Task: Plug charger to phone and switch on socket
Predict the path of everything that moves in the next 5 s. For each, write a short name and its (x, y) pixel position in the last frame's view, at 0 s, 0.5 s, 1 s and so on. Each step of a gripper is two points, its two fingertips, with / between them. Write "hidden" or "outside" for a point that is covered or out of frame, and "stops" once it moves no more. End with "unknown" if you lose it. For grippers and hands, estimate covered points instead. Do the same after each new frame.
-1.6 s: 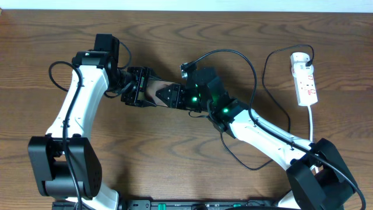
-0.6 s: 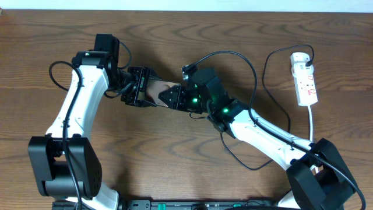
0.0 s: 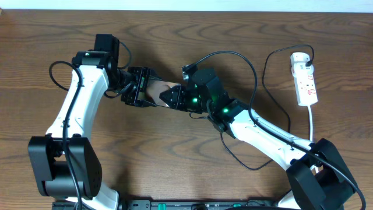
Galaxy smartphone: (164, 94) (164, 94) (164, 94) (164, 94) (164, 94) (164, 95) (171, 91) (183, 85) (195, 78) (191, 61) (188, 49)
robot's left gripper: (155, 103)/(160, 83) (155, 103)/(160, 83) (155, 103)/(160, 83) (155, 103)/(160, 83) (155, 103)/(160, 83) (155, 105)/(162, 79) (155, 106)/(163, 78) (153, 98)/(161, 70) (145, 69)/(156, 46) (144, 48)/(155, 29) (144, 37)/(152, 16)
robot's right gripper: (161, 96)/(163, 97) (162, 96)/(162, 96) (162, 96)/(162, 96) (162, 96)/(162, 96) (162, 96)/(162, 96) (163, 97)/(163, 97) (163, 96)/(164, 96) (174, 92)/(175, 92) (193, 80)/(193, 80) (192, 60)/(192, 60) (191, 51)/(191, 51)

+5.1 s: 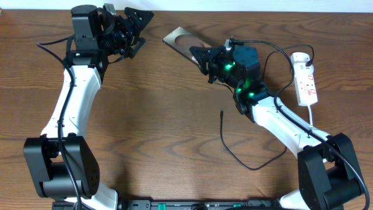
Galaxy smartphone: (188, 47) (188, 40) (189, 33) (184, 34) (180, 35) (179, 33) (179, 32) (180, 30) stops
robot's left gripper: (144, 36)/(152, 15) (147, 27)/(156, 6) (159, 24)/(166, 2) (162, 25)/(168, 2) (172, 23)/(177, 1) (175, 23)/(180, 4) (177, 21)/(180, 8) (179, 19)/(181, 13) (180, 17)/(180, 16) (180, 17)/(180, 16) (180, 21)/(182, 14)
robot's right gripper: (191, 49)/(191, 50) (191, 42)/(191, 43) (192, 37)/(192, 38) (182, 41)/(182, 41) (181, 40)/(181, 40) (181, 37)/(181, 38) stops

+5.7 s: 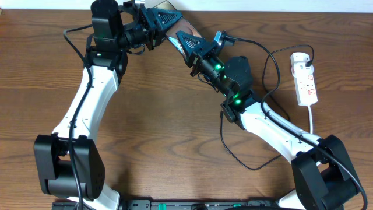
Galaxy smartphone: (180, 29) (180, 29) (180, 28) (179, 27) (179, 26) (178, 25) (177, 25) (174, 25) (158, 23) (135, 25) (127, 32)
robot's left gripper: (180, 19)/(181, 15) (180, 19)/(181, 14) (181, 17)/(181, 16) (180, 17)/(181, 16) (180, 17)/(181, 16) (182, 17)/(182, 16) (181, 17)/(182, 16) (179, 16)/(179, 15) (160, 12)/(160, 11) (134, 12)/(134, 12) (132, 21)/(132, 21)
robot's right gripper: (178, 36)/(178, 36) (178, 36)/(178, 36) (178, 35)/(178, 35) (178, 35)/(178, 36) (178, 35)/(177, 36) (172, 38)/(172, 42) (173, 33)/(171, 48) (173, 30)/(170, 51) (173, 31)/(171, 51) (176, 35)/(178, 54) (189, 51)/(201, 67)

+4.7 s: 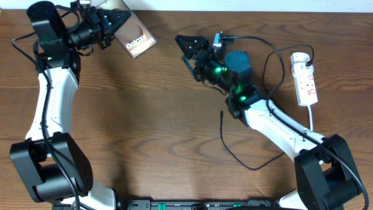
Galaxy smartphone: (126, 27) (128, 36) (139, 41) (153, 46) stops
robot's left gripper: (130, 16)/(130, 15) (134, 25)/(134, 25) (146, 31)/(146, 30) (160, 37)/(160, 36) stops
robot's right gripper: (178, 40)/(185, 57) (191, 58)/(208, 72) (207, 77)/(233, 85) (212, 94)/(237, 97) (204, 111)/(226, 112) (210, 112)/(230, 114) (214, 118)/(230, 120) (213, 118)/(228, 121) (215, 118)/(225, 120) (217, 118)/(223, 119) (218, 119)/(222, 119)

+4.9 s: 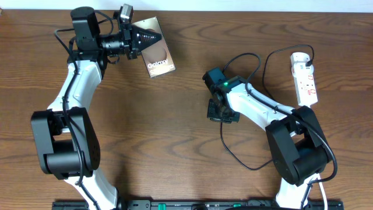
Galaxy smartphone: (154, 47) (154, 47) (154, 47) (154, 47) (154, 47) (153, 47) (152, 48) (149, 47) (142, 44) (133, 37) (128, 32)
black charger cable: (277, 105) (277, 105) (277, 105) (277, 105) (277, 105) (274, 104) (271, 102) (262, 101) (251, 99) (244, 97) (239, 95)
robot's left gripper: (161, 38)/(161, 38) (161, 38)/(161, 38) (161, 38)/(161, 38) (161, 38)/(161, 38) (161, 38)/(161, 38) (161, 38)/(161, 38) (160, 38)/(161, 38) (153, 38)/(153, 37) (150, 34)/(150, 34) (148, 27)/(148, 27) (134, 21)/(134, 21)
robot's right gripper: (218, 119)/(222, 119) (219, 119)/(221, 119) (217, 118)/(223, 119) (216, 120)/(224, 121) (218, 120)/(222, 121) (220, 120)/(220, 120) (211, 109)/(211, 109) (178, 102)/(178, 102) (161, 98)/(161, 98) (154, 84)/(154, 84) (152, 76)/(152, 76)

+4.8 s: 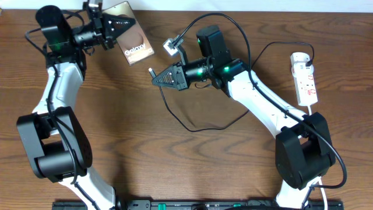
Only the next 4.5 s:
robot's right gripper: (154, 81)/(154, 81) (151, 74)/(151, 74) (149, 74)/(149, 74) stops

